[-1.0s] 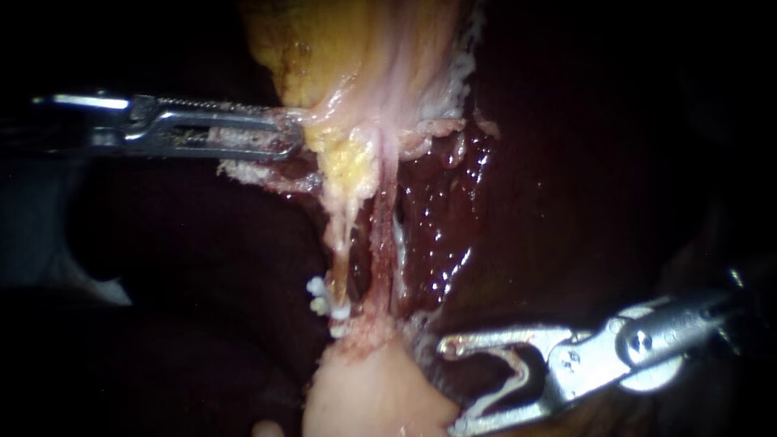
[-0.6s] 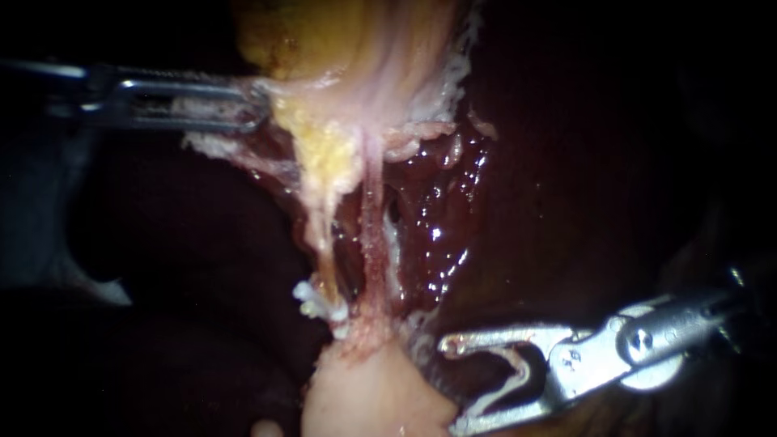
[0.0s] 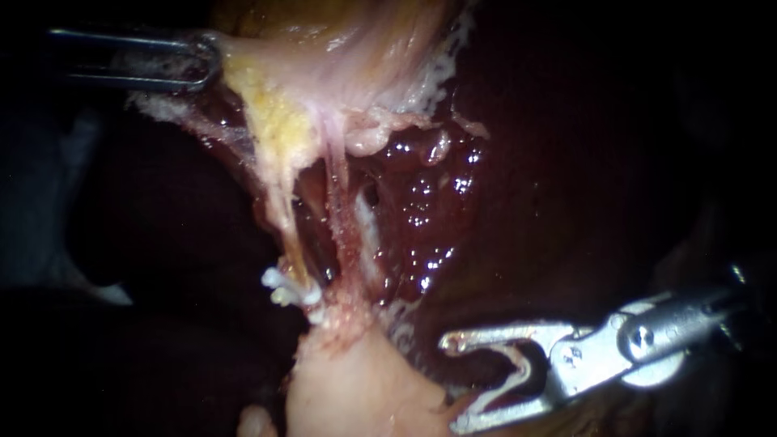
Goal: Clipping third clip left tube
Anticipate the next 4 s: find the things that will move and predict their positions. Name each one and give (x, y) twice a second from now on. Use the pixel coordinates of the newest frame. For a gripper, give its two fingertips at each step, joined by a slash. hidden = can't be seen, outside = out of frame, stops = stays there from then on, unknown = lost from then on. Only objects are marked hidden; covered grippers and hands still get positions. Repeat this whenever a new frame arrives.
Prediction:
white surgical clip: (499, 378) (464, 348) (394, 285) (349, 252) (312, 244) (286, 224) (279, 215) (275, 222) (269, 235)
left gripper: (218, 69)/(215, 47) (222, 78)/(219, 56) (225, 81)/(222, 58) (226, 83)/(224, 60) (228, 84)/(225, 61) (229, 82)/(225, 59) (229, 83)/(226, 59) (231, 87)/(227, 63) (232, 92)/(228, 68)
right gripper: (442, 342)/(453, 427) (409, 312)/(414, 398) (346, 252)/(340, 334) (303, 220)/(292, 300) (263, 212)/(257, 293) (238, 194)/(230, 270) (231, 190)/(216, 262) (226, 199)/(210, 270) (213, 225)/(206, 255)

